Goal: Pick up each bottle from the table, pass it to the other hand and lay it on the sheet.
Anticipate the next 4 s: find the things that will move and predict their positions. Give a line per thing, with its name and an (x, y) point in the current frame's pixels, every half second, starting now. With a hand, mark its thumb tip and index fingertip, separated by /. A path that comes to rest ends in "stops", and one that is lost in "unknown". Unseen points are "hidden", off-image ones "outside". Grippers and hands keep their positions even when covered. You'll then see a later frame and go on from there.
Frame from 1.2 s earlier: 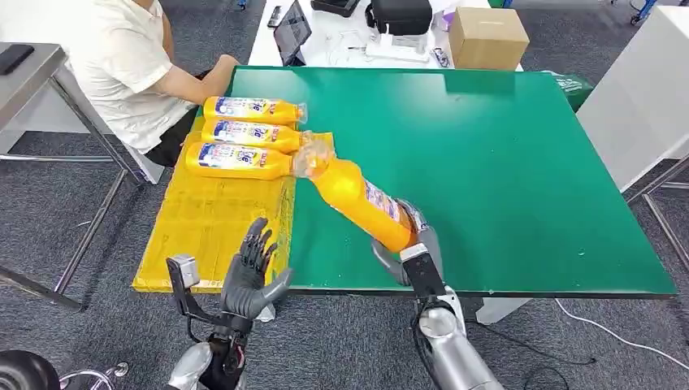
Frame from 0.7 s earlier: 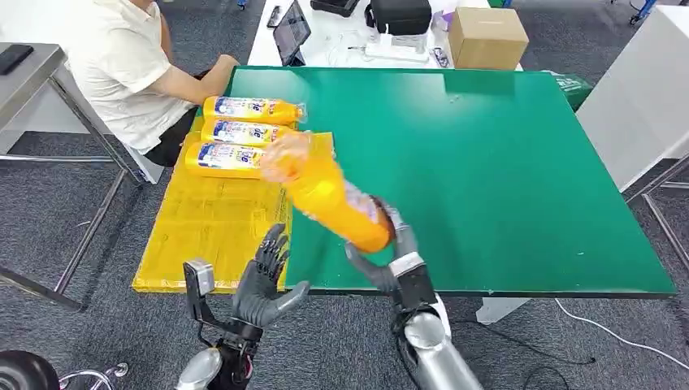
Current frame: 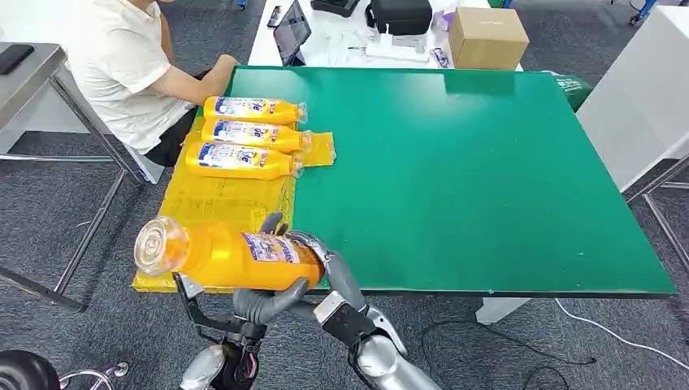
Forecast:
orange juice bottle: (233, 256) (222, 256) (217, 248) (223, 229) (256, 219) (257, 216) (249, 214) stops
left robot hand: (305, 281)/(278, 214) (295, 281)/(269, 217) (287, 277)/(266, 227) (284, 260)/(260, 221) (276, 251)/(238, 213) (254, 248)/(229, 204) (228, 246)/(225, 195) (220, 243)/(230, 186) (223, 240)/(240, 179)
right robot hand: (289, 305)/(285, 235) (279, 308)/(279, 234) (269, 313)/(282, 234) (279, 328)/(293, 246) (288, 336)/(297, 257) (285, 337)/(295, 258) (278, 336)/(292, 256) stops

